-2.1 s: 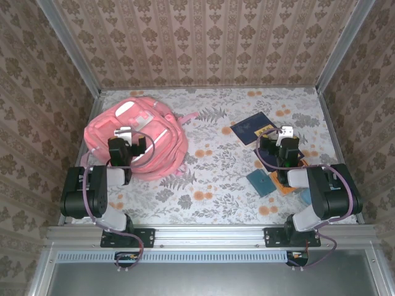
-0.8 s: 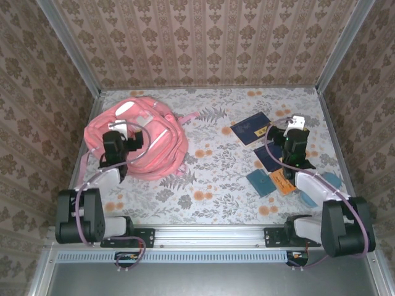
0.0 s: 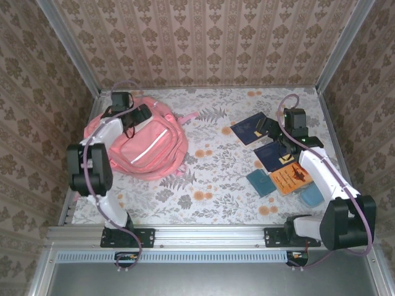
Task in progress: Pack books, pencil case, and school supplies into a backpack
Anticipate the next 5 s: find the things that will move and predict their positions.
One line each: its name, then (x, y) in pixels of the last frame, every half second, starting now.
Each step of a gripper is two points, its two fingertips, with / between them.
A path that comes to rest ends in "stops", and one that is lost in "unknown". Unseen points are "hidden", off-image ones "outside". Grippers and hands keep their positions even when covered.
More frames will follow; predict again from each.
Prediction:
pink backpack: (138, 138) (153, 140) (183, 144) (190, 145) (181, 143) (176, 142) (175, 142) (175, 142) (174, 141) (175, 138) (174, 138)
robot's left gripper: (130, 122)/(146, 112) (154, 115)/(167, 109) (203, 127)/(217, 125) (183, 127)/(195, 125) (168, 150)/(178, 146) (169, 144)/(183, 142) (191, 150)/(202, 156) (190, 153)/(198, 158) (192, 155)/(195, 158) (184, 139)/(185, 140) (176, 133)/(177, 134)
robot's right gripper: (263, 123)/(283, 131) (254, 129)/(271, 138) (246, 134)/(264, 143) (225, 149)/(238, 153) (211, 153)/(219, 156) (214, 138)/(228, 144) (233, 138)/(247, 146) (234, 142)/(248, 150) (235, 142)/(249, 149) (228, 141)/(242, 141) (213, 142)/(220, 138)

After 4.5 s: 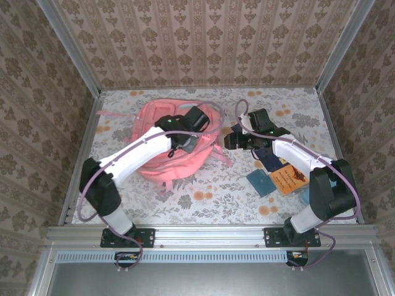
robot's left gripper: (183, 138)/(184, 139) (176, 133)/(177, 134) (175, 132)/(176, 133) (173, 129)/(174, 130) (173, 130)/(174, 130) (173, 129)/(174, 130) (177, 130)/(178, 130) (185, 127)/(186, 127) (186, 127)/(187, 128) (186, 128)/(187, 129) (178, 124)/(189, 125)
robot's right gripper: (226, 141)/(240, 140) (212, 142)/(220, 139) (209, 143)/(217, 140) (207, 145)/(211, 142) (208, 144)/(210, 143) (208, 143)/(209, 143) (203, 157)/(203, 157) (205, 157)/(209, 154) (209, 137)/(218, 139) (202, 136)/(209, 143) (196, 134)/(197, 137)

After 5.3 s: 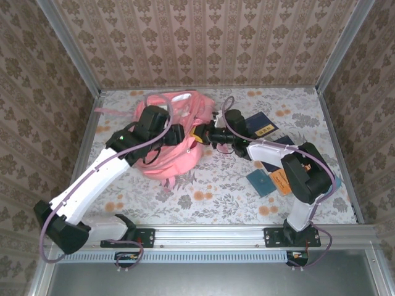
pink backpack: (170, 133) (165, 131) (165, 131) (164, 130) (165, 131) (172, 129) (178, 128) (179, 128) (180, 128) (183, 127) (187, 128)
robot's left gripper: (167, 130)/(180, 129) (178, 158)/(186, 156) (179, 157)/(185, 155) (182, 156)/(185, 155) (182, 155)/(182, 155) (175, 157)/(175, 157) (189, 155)/(189, 155) (192, 157)/(192, 157) (183, 157)/(183, 157) (173, 156)/(173, 156) (195, 160)/(195, 160)
robot's right gripper: (190, 132)/(191, 133) (184, 133)/(184, 134) (184, 134)/(184, 135) (184, 134)/(185, 134) (187, 132)/(188, 133) (199, 126)/(200, 129) (208, 133)/(214, 142) (197, 141)/(204, 148) (204, 142)/(204, 142) (208, 134)/(215, 139) (210, 141)/(218, 148)

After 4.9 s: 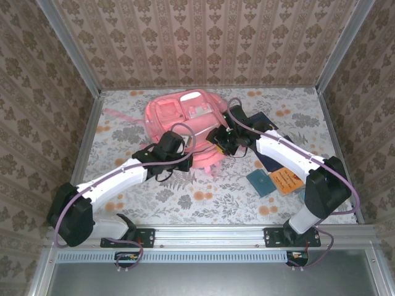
pink backpack: (186, 128) (190, 128) (190, 128) (190, 128) (183, 126) (175, 126) stops
navy book with yellow label: (254, 128) (254, 128) (254, 128) (254, 128) (254, 128) (254, 128) (254, 128) (254, 128) (251, 132) (235, 154) (231, 165)
robot's left gripper: (190, 159)/(190, 159) (200, 161)/(200, 161) (200, 162)/(200, 162) (181, 159)/(181, 159) (159, 156)/(159, 156) (143, 153)/(149, 151) (127, 148)/(149, 140) (137, 152)/(157, 144) (144, 154)/(163, 146) (148, 154)/(168, 146) (169, 151)/(189, 146)
robot's right gripper: (209, 138)/(216, 145) (209, 148)/(215, 156) (211, 154)/(213, 157) (214, 152)/(214, 153) (207, 151)/(207, 152) (192, 148)/(199, 153) (222, 131)/(239, 141) (233, 125)/(243, 130) (232, 125)/(240, 129) (222, 159)/(230, 161) (221, 166)/(233, 169)

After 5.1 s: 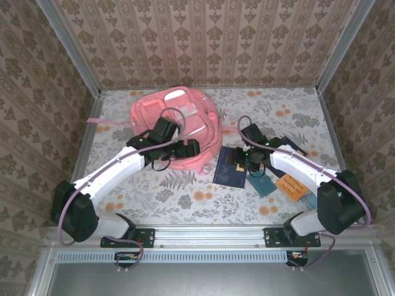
navy book with yellow label: (231, 167) (231, 167) (230, 167) (229, 167) (224, 166) (223, 166) (223, 166) (223, 163) (225, 146) (215, 141) (210, 133)
robot's left gripper: (176, 152)/(196, 148) (208, 157)/(220, 157) (216, 159)/(224, 159) (215, 161)/(225, 160) (209, 164)/(220, 162) (212, 169)/(223, 168) (212, 169)/(220, 168) (212, 169)/(223, 168) (194, 138)/(212, 132) (201, 136)/(212, 130) (204, 126)/(205, 126)
robot's right gripper: (229, 161)/(240, 164) (240, 163)/(250, 167) (241, 164)/(248, 167) (239, 164)/(246, 167) (233, 165)/(240, 168) (231, 170)/(238, 173) (232, 169)/(236, 171) (235, 166)/(235, 166) (239, 145)/(240, 146) (225, 142)/(225, 142) (227, 133)/(235, 140)

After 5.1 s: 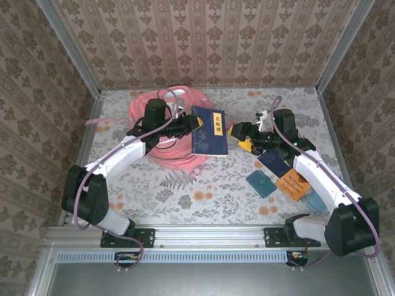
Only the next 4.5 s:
navy book with yellow label: (209, 131) (200, 117) (200, 114) (201, 118) (204, 123) (220, 129) (232, 136) (236, 143) (239, 148) (239, 149)
robot's left gripper: (202, 123)/(203, 123) (191, 111)/(192, 110) (192, 108)/(192, 107) (192, 114)/(193, 113) (191, 118)/(192, 116) (173, 137)/(188, 125) (172, 137)/(194, 140) (186, 134)/(199, 143) (187, 136)/(197, 143) (188, 137)/(194, 143)
robot's right gripper: (228, 132)/(238, 141) (222, 130)/(227, 145) (214, 120)/(213, 137) (214, 120)/(213, 133) (212, 127)/(212, 130) (224, 135)/(225, 137) (245, 144)/(246, 145) (246, 149)/(247, 150) stops

